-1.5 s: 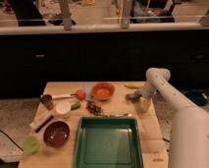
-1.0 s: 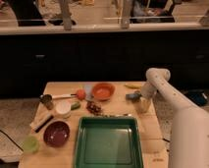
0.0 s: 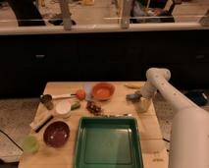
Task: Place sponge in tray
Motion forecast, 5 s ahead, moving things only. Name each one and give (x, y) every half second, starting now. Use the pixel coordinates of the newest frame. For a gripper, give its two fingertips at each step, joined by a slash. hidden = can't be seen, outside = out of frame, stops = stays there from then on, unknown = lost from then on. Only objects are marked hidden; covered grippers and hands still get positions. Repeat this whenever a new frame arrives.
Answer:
blue sponge: (135, 97) (136, 97) (137, 97) (138, 97) (139, 97) (140, 97) (142, 97) (143, 97) (140, 100) (137, 103) (135, 105)
robot's right gripper: (143, 108)/(139, 101) (142, 104)/(141, 103) (142, 104)/(142, 103) (144, 101)/(143, 100) (146, 101)/(145, 100) (146, 100)/(145, 99) (146, 99)/(146, 98) (147, 100)/(146, 99) (146, 100)/(145, 99) (145, 100)/(145, 99) (144, 102)/(143, 101)

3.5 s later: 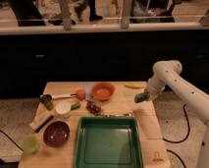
blue sponge: (143, 97) (140, 100) (137, 103) (135, 105) (132, 108) (130, 110) (127, 113) (124, 116) (122, 118) (119, 121) (117, 124)
robot's right gripper: (147, 100)/(146, 99) (146, 100)/(145, 99) (145, 100)/(145, 99) (144, 102)/(143, 101) (142, 105)/(142, 104) (140, 107)/(140, 106) (137, 110)/(136, 109) (133, 114)/(132, 113) (130, 117)/(129, 116) (125, 121)/(124, 120) (121, 125)/(120, 123)

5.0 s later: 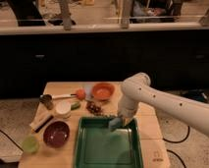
blue sponge: (117, 124) (116, 125) (115, 127) (114, 129) (113, 131) (112, 132) (111, 134) (111, 136) (110, 138) (109, 139) (108, 141)
robot's right gripper: (121, 125)/(120, 123) (119, 128)/(118, 127) (118, 131)/(117, 130) (116, 134)/(115, 133) (115, 135)/(114, 134) (115, 137)/(112, 134) (114, 137)/(111, 134) (118, 141)/(105, 131) (120, 143)/(100, 128) (114, 140)/(104, 132) (116, 141)/(102, 131)

